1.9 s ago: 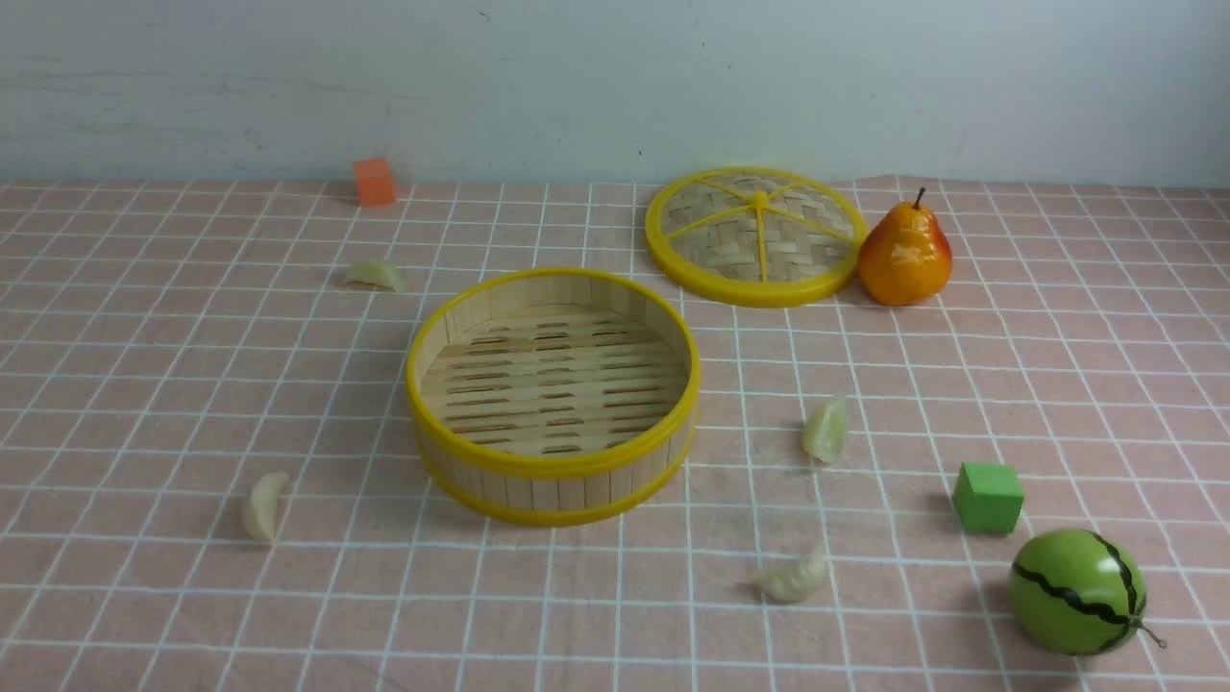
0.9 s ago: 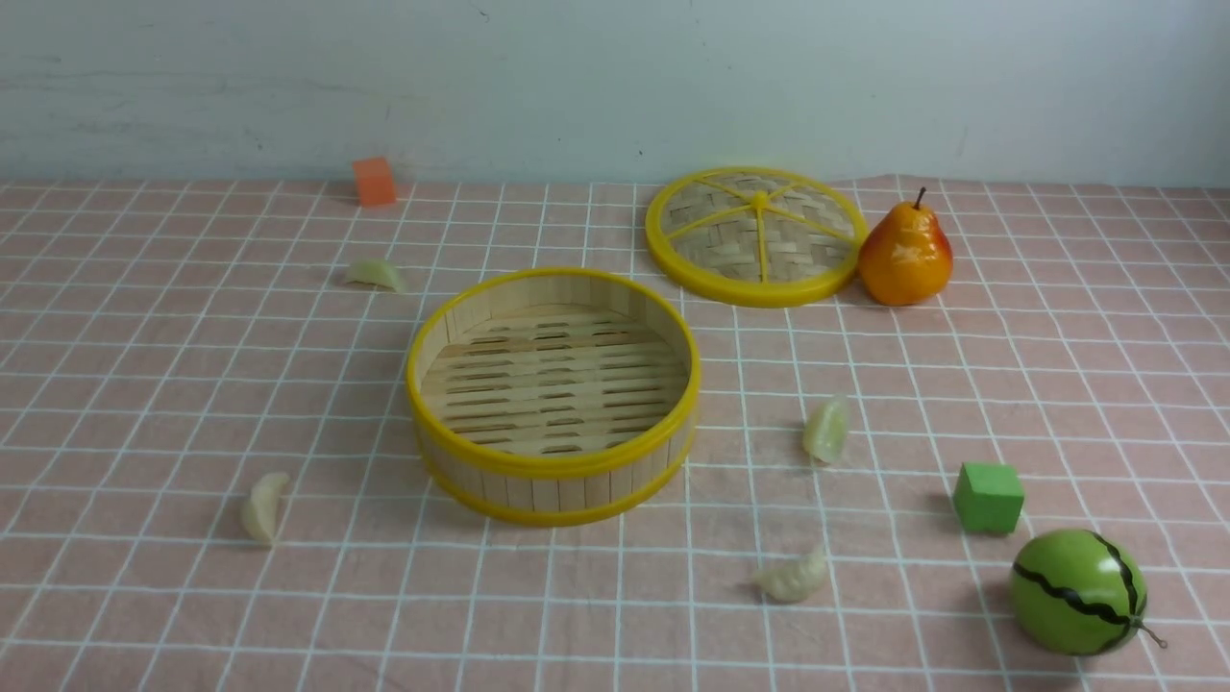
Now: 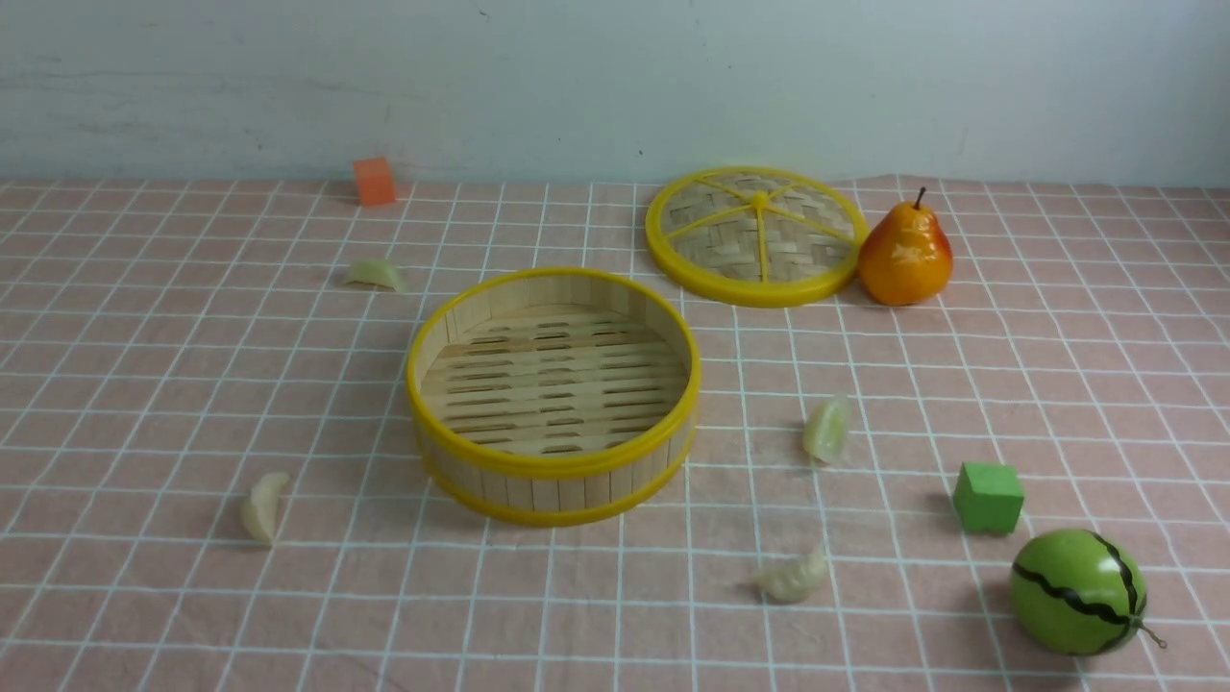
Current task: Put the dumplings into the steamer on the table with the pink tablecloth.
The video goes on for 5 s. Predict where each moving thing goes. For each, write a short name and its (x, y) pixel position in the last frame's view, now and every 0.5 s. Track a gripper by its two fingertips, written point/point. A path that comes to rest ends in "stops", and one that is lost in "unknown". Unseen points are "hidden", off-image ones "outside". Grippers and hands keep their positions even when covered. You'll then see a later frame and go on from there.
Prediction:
pale green dumpling: (375, 275) (375, 275) (375, 275) (375, 275) (375, 275) (374, 263) (394, 243) (481, 283) (540, 341) stops
robot's left gripper: outside outside (191, 243)/(191, 243) (292, 212)/(345, 192) (352, 260)/(406, 238) (363, 273)/(388, 261) (385, 225)/(401, 219) (516, 226)/(533, 223) (538, 335)/(548, 335) (387, 138)/(458, 139) (208, 508)/(276, 494)
robot's right gripper: outside outside (1142, 583)/(1142, 583) (1072, 592)/(1073, 592) (1052, 612)/(1055, 612) (1049, 606)/(1052, 605) (1045, 606)/(1048, 605) (1044, 606)/(1048, 605) (1040, 607)/(1045, 606) (1044, 630)/(1050, 628) (1002, 625)/(1009, 624)

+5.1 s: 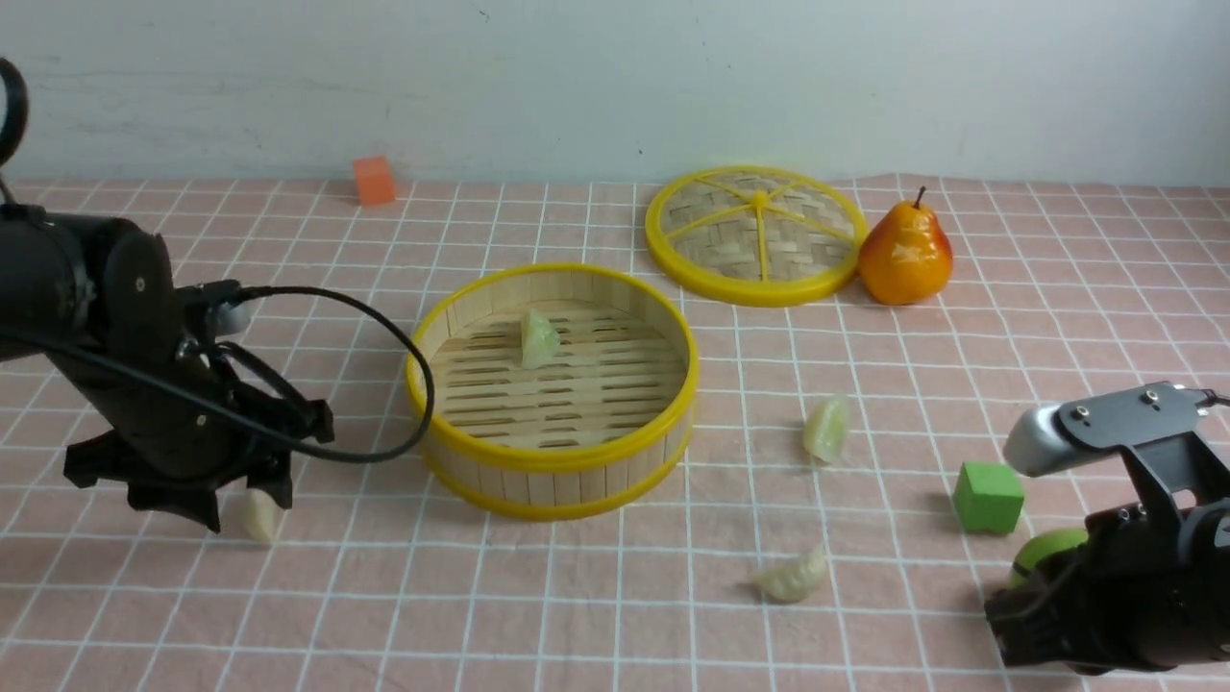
white dumpling: (263, 506) (259, 506) (461, 417) (517, 403) stops
pale green dumpling: (826, 431) (826, 431) (826, 431) (826, 431) (826, 431) (831, 411) (655, 335) hidden (598, 336) stops
white dumpling: (794, 575) (794, 575) (794, 575) (794, 575) (794, 575) (794, 575) (794, 575) (794, 575) (794, 575) (789, 567) (767, 527)
robot's left gripper: (225, 506)/(292, 492) (254, 504)/(285, 498) (497, 361)/(525, 360) (494, 369)/(561, 372) (456, 301)/(495, 307) (19, 649)/(48, 656) outside outside outside outside outside
robot's right gripper: (991, 624)/(997, 622) (982, 623)/(989, 620) (981, 625)/(988, 623) (917, 567)/(964, 559) (805, 403)/(863, 405) (806, 432)/(835, 430) (619, 290)/(648, 283) (577, 350)/(619, 338) (670, 308)/(735, 282) (766, 593)/(784, 530) (733, 546)/(741, 523)

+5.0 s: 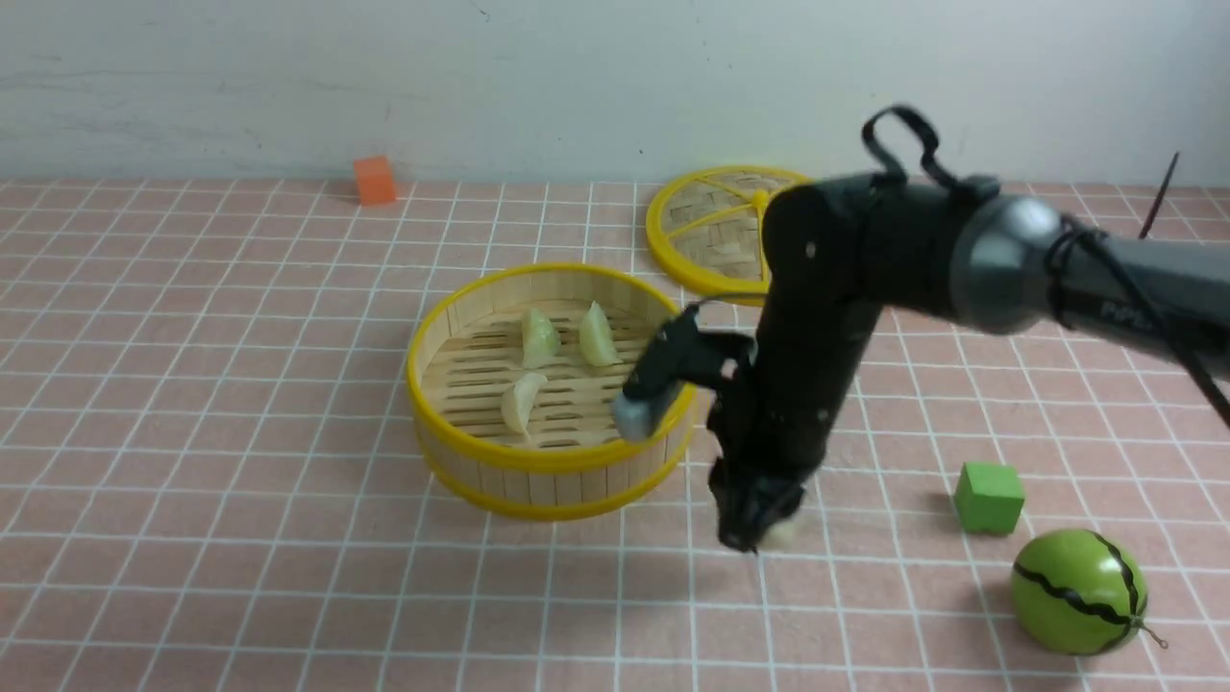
white dumpling: (767, 527) (585, 370) (589, 390) (593, 409) stops
robot's right gripper: (733, 546)/(741, 523) (551, 381)/(570, 369) (590, 307)/(642, 272) (943, 222)/(944, 222) (1030, 649)/(1032, 647) outside outside stops

